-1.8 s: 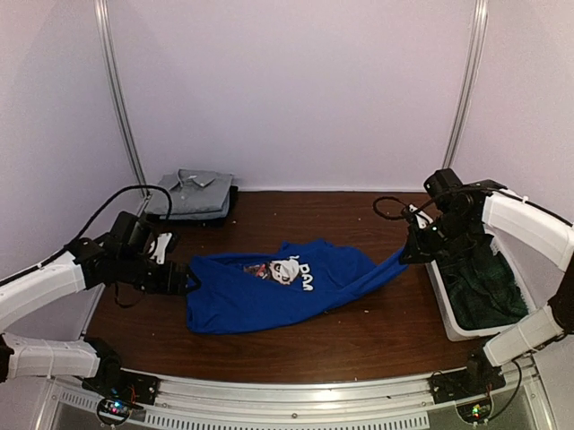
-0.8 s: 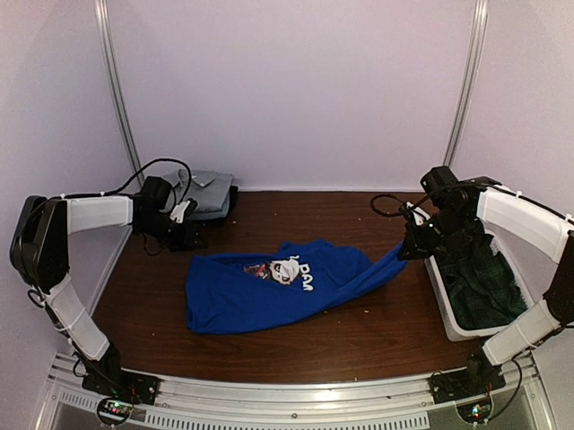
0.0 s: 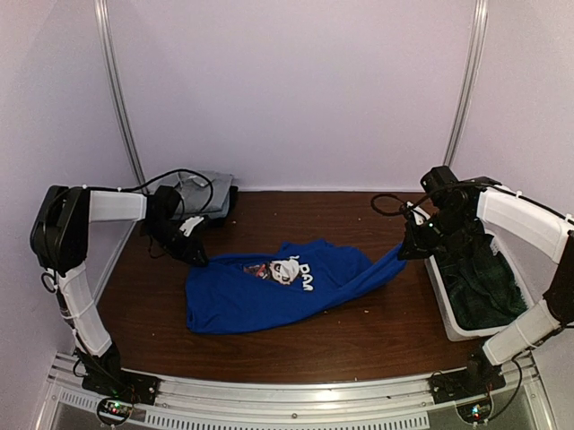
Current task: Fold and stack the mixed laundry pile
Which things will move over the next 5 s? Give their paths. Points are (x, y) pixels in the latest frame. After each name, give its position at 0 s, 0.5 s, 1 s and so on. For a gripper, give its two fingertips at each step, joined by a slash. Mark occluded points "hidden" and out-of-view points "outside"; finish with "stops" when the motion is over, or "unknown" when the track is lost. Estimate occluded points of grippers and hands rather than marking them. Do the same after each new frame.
blue T-shirt: (278, 287) (278, 286) (278, 286) (292, 246) (309, 195) (316, 150) (312, 153) (306, 259) (307, 303) (310, 319) (306, 317)
robot's left gripper: (198, 262)/(207, 265) (195, 260)/(203, 263) (200, 260)/(206, 262) (202, 260)/(202, 260) (181, 143)/(182, 143) (163, 82)/(163, 82) (110, 42)/(110, 42) (179, 129)/(179, 129) (174, 168)/(200, 167) (199, 258)/(214, 257) (194, 268)/(200, 267)
robot's right gripper: (399, 258)/(400, 258) (398, 259)/(399, 259) (398, 254)/(398, 254) (399, 246)/(399, 246) (408, 124)/(408, 124) (442, 58)/(443, 58) (521, 2)/(521, 2) (411, 83)/(412, 84) (377, 156)/(397, 159) (366, 237)/(382, 238) (360, 261)/(374, 263)

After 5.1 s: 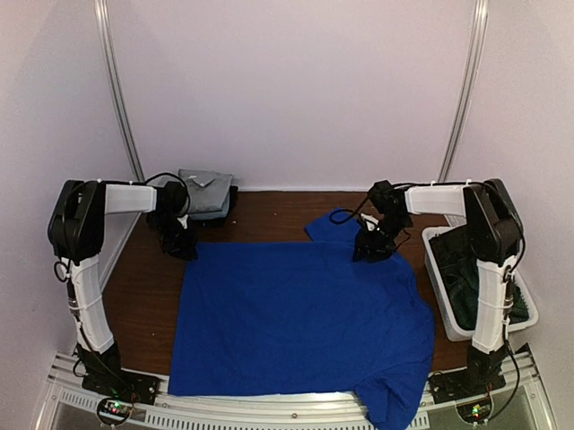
blue T-shirt: (305, 315) (294, 296) (291, 290) (286, 286) (279, 282) stops
robot's left gripper: (191, 259)/(196, 258) (180, 238)/(185, 236) (177, 238)/(189, 235) (196, 293)/(206, 291) (174, 275)/(190, 271) (156, 316)/(171, 307) (154, 322)/(168, 312) (153, 328)/(164, 318) (145, 343)/(156, 334) (151, 347)/(152, 347) (149, 336)/(149, 336)
robot's right gripper: (354, 260)/(368, 261) (335, 231)/(350, 233) (357, 216)/(373, 219) (358, 303)/(373, 304) (351, 280)/(367, 282) (379, 340)/(393, 344) (366, 363)/(380, 368) (366, 362)/(367, 362) (374, 354)/(375, 355) (375, 352)/(376, 353) (377, 348)/(378, 348)

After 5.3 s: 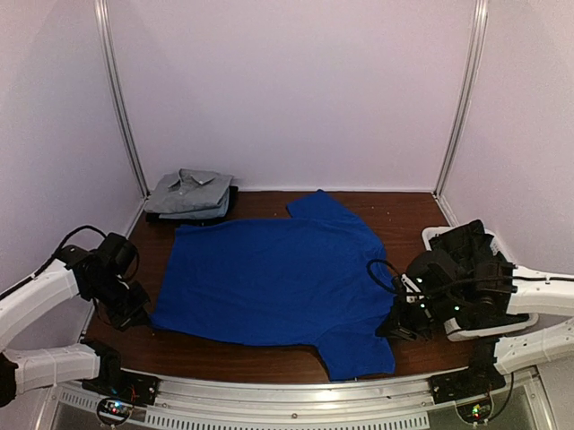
blue T-shirt: (283, 281) (282, 267) stops
robot's left gripper: (148, 321)/(148, 321) (148, 297)/(148, 297) (155, 288)/(155, 288) (158, 288)/(158, 288) (161, 283)/(161, 283) (160, 279)/(168, 273) (162, 269)/(180, 259) (173, 304)/(185, 298) (176, 271)/(193, 263) (290, 289)/(305, 285) (319, 304)/(331, 299)
robot's right gripper: (377, 334)/(377, 334) (377, 293)/(378, 293) (371, 270)/(372, 270) (358, 263)/(359, 264) (358, 258)/(358, 258) (353, 255)/(363, 257) (375, 265)/(388, 269) (376, 301)/(389, 304) (374, 290)/(388, 294) (369, 274)/(382, 277) (367, 275)/(378, 278)

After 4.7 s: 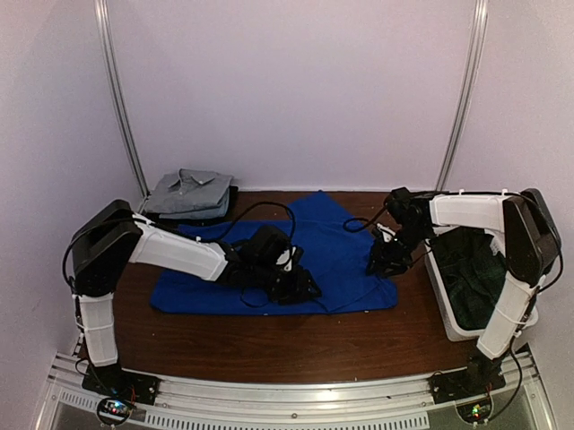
robot's left gripper: (307, 299)/(321, 294) (325, 310)/(339, 305) (330, 312)/(335, 310) (329, 288)/(330, 288) (310, 261)/(310, 261) (306, 262)/(307, 261) (304, 265)/(305, 264) stops
robot's right gripper: (367, 273)/(380, 276) (367, 276)/(377, 278) (369, 277)/(375, 278) (367, 255)/(367, 255) (369, 247)/(378, 250) (353, 276)/(366, 283) (342, 278)/(353, 284) (338, 283)/(348, 289) (336, 274)/(340, 276) (337, 283)/(345, 286) (335, 277)/(335, 278)

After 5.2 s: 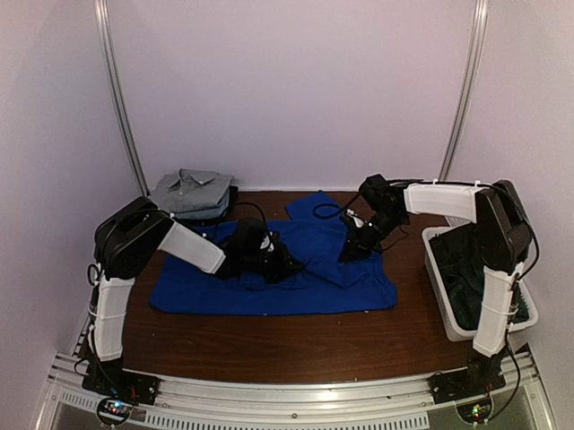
blue T-shirt: (278, 265) (278, 265) (277, 261) (277, 261) (278, 268) (281, 283) (282, 288) stops
robot's left gripper: (302, 267)/(304, 266) (302, 260)/(304, 259) (286, 262)/(293, 254) (241, 254)/(261, 244) (208, 306)/(226, 299) (192, 324)/(209, 317) (286, 263)/(297, 262) (312, 277)/(323, 277) (316, 281)/(323, 281) (303, 282)/(303, 282) (310, 269)/(318, 268)
robot's right gripper: (340, 261)/(341, 261) (341, 233)/(341, 233) (331, 213)/(345, 211) (349, 251)/(365, 250) (355, 284)/(369, 284) (364, 323)/(380, 324) (353, 269)/(366, 272) (348, 268)/(355, 271) (344, 274)/(351, 277) (347, 282)/(354, 284) (347, 282)/(354, 284)

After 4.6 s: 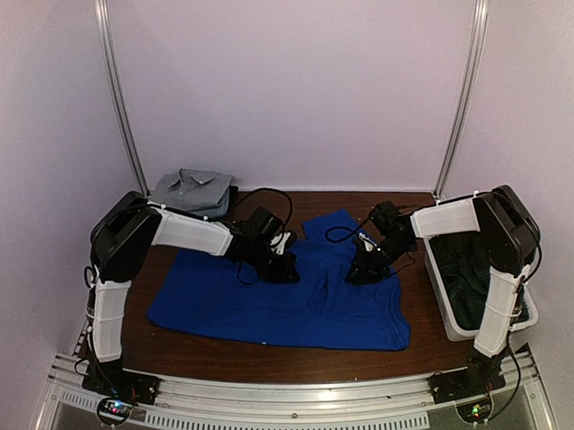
blue T-shirt: (282, 288) (282, 288) (282, 288) (282, 288) (282, 287) (283, 287) (280, 292) (276, 303) (276, 307) stops
robot's left gripper: (299, 280)/(299, 280) (312, 270)/(320, 269) (315, 279)/(323, 278) (319, 279)/(319, 279) (298, 275)/(300, 274) (229, 255)/(243, 254) (192, 305)/(199, 303) (167, 333)/(183, 325) (163, 244)/(195, 234) (168, 248)/(195, 234) (173, 258)/(200, 244)
robot's right gripper: (347, 282)/(354, 284) (347, 282)/(354, 284) (347, 282)/(353, 284) (347, 282)/(354, 284) (349, 282)/(354, 284) (351, 264)/(362, 266) (360, 320)/(371, 320) (361, 327)/(374, 326) (356, 209)/(378, 212) (342, 199)/(361, 200) (340, 234)/(356, 231)

